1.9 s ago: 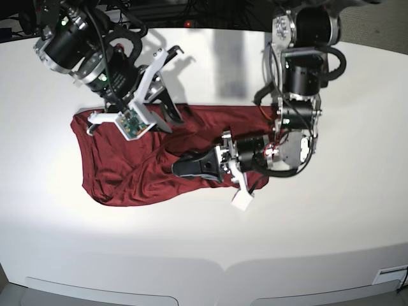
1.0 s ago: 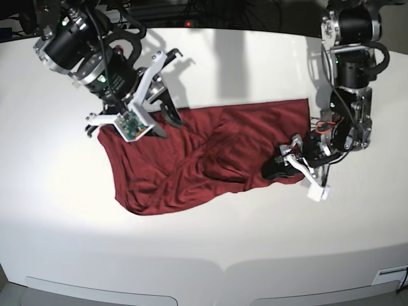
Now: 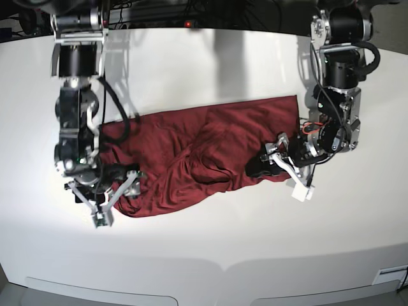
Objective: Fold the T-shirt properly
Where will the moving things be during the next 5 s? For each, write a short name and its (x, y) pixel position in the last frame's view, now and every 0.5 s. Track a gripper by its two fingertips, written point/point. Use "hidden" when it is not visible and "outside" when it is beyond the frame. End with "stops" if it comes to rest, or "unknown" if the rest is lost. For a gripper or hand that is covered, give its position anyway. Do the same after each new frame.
dark red T-shirt: (196, 155) (194, 154) (195, 153) (198, 151) (207, 150) (234, 146) (256, 135) (263, 131) (261, 134) stops
robot's left gripper: (259, 167)/(246, 167) (258, 167)/(246, 167) (258, 166)/(246, 165) (258, 166)/(246, 165) (244, 170)/(232, 170) (259, 198)/(246, 196) (300, 197)/(287, 195) (314, 197)/(301, 195) (314, 197)/(302, 195) (293, 225)/(286, 226) (240, 203)/(232, 202)
robot's right gripper: (136, 200)/(109, 206) (116, 180)/(94, 179) (153, 172)/(135, 171) (152, 164)/(146, 163) (157, 174)/(156, 173) (221, 198)/(220, 198) (272, 166)/(271, 167) (308, 155)/(304, 159) (294, 171)/(289, 176) (255, 186)/(249, 191) (165, 179)/(162, 182)

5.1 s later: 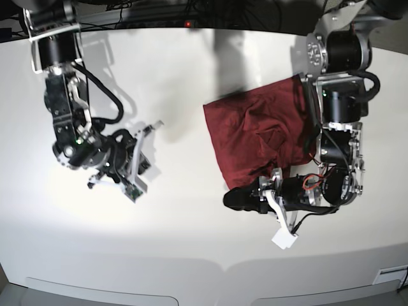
dark red T-shirt: (261, 135) (264, 134) (279, 132) stops
robot's left gripper: (236, 201)/(228, 199) (277, 163)/(266, 159) (312, 164)/(302, 161) (320, 187)/(310, 183) (293, 169)/(282, 162) (268, 148)/(257, 142) (306, 134)/(296, 128) (309, 153)/(298, 147) (261, 136)/(250, 129) (272, 138)/(256, 127) (274, 139)/(254, 126)
robot's right gripper: (155, 166)/(152, 169) (145, 142)/(142, 146) (145, 142)/(142, 146) (149, 142)/(146, 146) (150, 129)/(147, 133) (148, 126)/(145, 130) stops

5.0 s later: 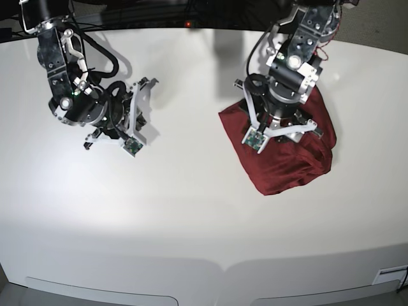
dark red T-shirt: (280, 133) (280, 133) (280, 133) (280, 133) (284, 130) (287, 127) (287, 126) (287, 124) (287, 123) (282, 125) (272, 146)
robot's left gripper: (274, 139)/(254, 126) (277, 129)/(261, 118) (277, 135)/(262, 125) (289, 135)/(288, 134) (317, 130)/(315, 130) (312, 100)/(310, 100) (324, 108)/(304, 104) (310, 116)/(289, 112) (272, 105)/(252, 102) (290, 103)/(270, 99) (291, 118)/(274, 112)
robot's right gripper: (150, 126)/(147, 129) (150, 125)/(147, 129) (150, 125)/(147, 129) (150, 125)/(147, 129) (150, 125)/(147, 129) (150, 125)/(147, 129) (153, 123)/(145, 133) (239, 185)/(229, 193) (287, 183)/(279, 191) (264, 161)/(258, 171) (221, 134)/(215, 144)

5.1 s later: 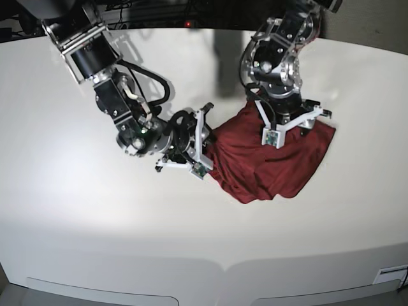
dark red T-shirt: (270, 151) (262, 156) (259, 153) (256, 151) (246, 145) (227, 134) (224, 133) (221, 130) stops
robot's left gripper: (294, 127)/(278, 121) (292, 139)/(276, 131) (293, 137)/(276, 130) (286, 142)/(272, 132) (271, 146)/(260, 134) (272, 142)/(262, 129) (277, 146)/(267, 133) (277, 166)/(264, 153) (286, 199)/(268, 189) (308, 160)/(285, 151) (350, 113)/(329, 107)
robot's right gripper: (216, 125)/(210, 136) (221, 99)/(216, 111) (249, 161)/(241, 170) (228, 144)/(220, 153) (213, 101)/(206, 111) (196, 86)/(189, 96) (186, 94)/(179, 104) (191, 107)/(183, 118) (168, 188)/(156, 197) (99, 132)/(85, 140) (79, 30)/(68, 39)

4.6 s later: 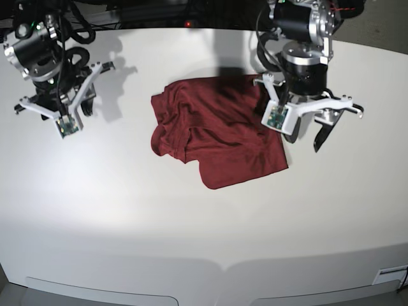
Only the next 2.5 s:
robot's left gripper: (311, 147)/(289, 138) (354, 99)/(333, 94) (339, 33)/(318, 26) outside outside outside
robot's right gripper: (91, 115)/(77, 123) (80, 16)/(69, 24) outside outside outside outside/(125, 1)

